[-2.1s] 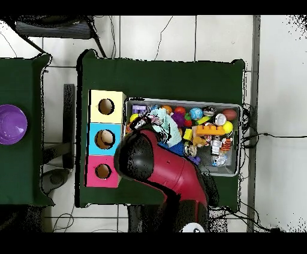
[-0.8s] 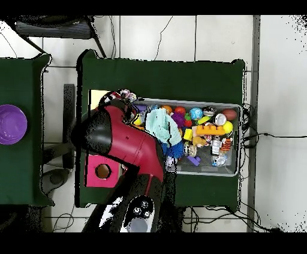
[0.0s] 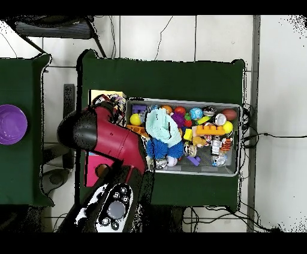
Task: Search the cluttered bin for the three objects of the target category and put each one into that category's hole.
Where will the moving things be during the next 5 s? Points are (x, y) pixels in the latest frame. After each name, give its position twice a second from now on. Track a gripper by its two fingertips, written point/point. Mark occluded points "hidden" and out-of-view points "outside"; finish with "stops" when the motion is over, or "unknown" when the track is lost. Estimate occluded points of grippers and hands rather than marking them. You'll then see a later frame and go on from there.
crumpled colorful paper ball: (118, 101) (117, 101) (115, 102) (107, 105) stops
gripper: (118, 101)/(118, 101) (117, 101)/(117, 101) (117, 102)/(117, 102) (108, 105)/(108, 105) (106, 105)/(106, 105) (102, 102)/(110, 109) (102, 102)/(110, 109) (113, 99)/(121, 107) (153, 92)/(160, 101) (188, 93)/(194, 103) (201, 105)/(206, 114)

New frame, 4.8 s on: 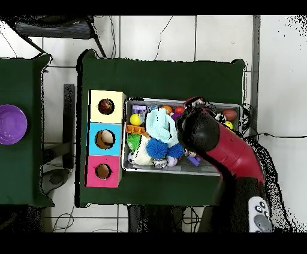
long orange building block: hidden hidden hidden (210, 130) (210, 130) (211, 130) (211, 131) (213, 134) (214, 137) stops
gripper: (200, 104)/(206, 113) (203, 112)/(209, 120) (204, 117)/(210, 125) (199, 119)/(204, 126) (195, 116)/(201, 123) (188, 118)/(194, 125) (191, 122)/(197, 129) (196, 126)/(202, 132) (197, 129)/(204, 135) (196, 129)/(202, 136) (191, 132)/(198, 138)

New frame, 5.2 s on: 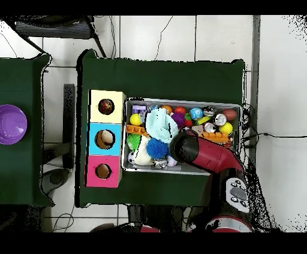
long orange building block: (214, 137) (215, 136) hidden hidden hidden hidden hidden hidden (221, 148) stops
gripper: (190, 131)/(197, 138) (197, 126)/(203, 133) (207, 121)/(212, 128) (206, 119)/(211, 126) (205, 119)/(210, 126) (206, 125)/(212, 132) (208, 130)/(214, 137) (210, 133)/(215, 140) (210, 146)/(216, 153) (209, 155)/(215, 162) (209, 149)/(214, 156)

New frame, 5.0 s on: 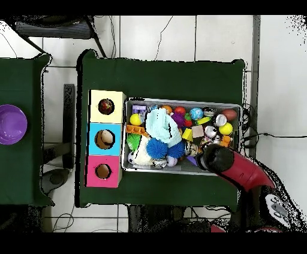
crumpled pink and white paper ball: (207, 142) (207, 142) (207, 142) (206, 142) (206, 142) (206, 142) (207, 141) (208, 141) (207, 141) (208, 135) (211, 129)
crushed silver can: (211, 131) (211, 131) (210, 131) (210, 130) (210, 130) (210, 130) (209, 129) (209, 128) (209, 128) (207, 123) (206, 120)
gripper: (209, 149)/(214, 156) (207, 146)/(213, 154) (208, 147)/(213, 154) (207, 147)/(212, 154) (205, 145)/(211, 152) (206, 145)/(211, 152) (206, 143)/(210, 150) (207, 143)/(207, 143) (206, 143)/(207, 143) (207, 137)/(207, 137) (211, 134)/(212, 134)

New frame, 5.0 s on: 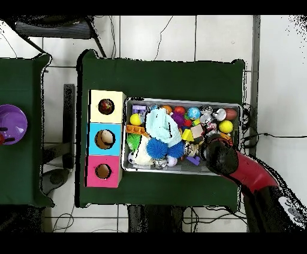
crumpled pink and white paper ball: (212, 128) (213, 120) (216, 109) (201, 94) (166, 86) (142, 85) (123, 85) (117, 86) (124, 91) (127, 97) (112, 103)
crushed silver can: (206, 120) (208, 124) hidden hidden (210, 127) stops
gripper: (211, 134)/(212, 135) (213, 127)/(214, 127) (217, 118)/(217, 119) (206, 103)/(207, 103) (174, 94)/(174, 94) (145, 92)/(146, 92) (128, 92)/(128, 92) (118, 93)/(118, 94) (126, 96)/(127, 96) (130, 104)/(130, 104) (116, 110)/(116, 110)

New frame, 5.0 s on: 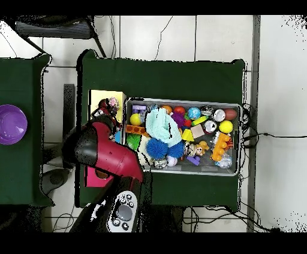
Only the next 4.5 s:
crumpled pink and white paper ball: (113, 103) (107, 106) (109, 106) (108, 106) stops
gripper: (117, 109)/(117, 110) (110, 112)/(110, 112) (112, 114)/(113, 114) (110, 114)/(110, 114) (108, 114)/(110, 115) (106, 110)/(113, 117) (108, 110)/(116, 118) (113, 113)/(116, 115) (115, 112)/(115, 112) (115, 105)/(115, 105)

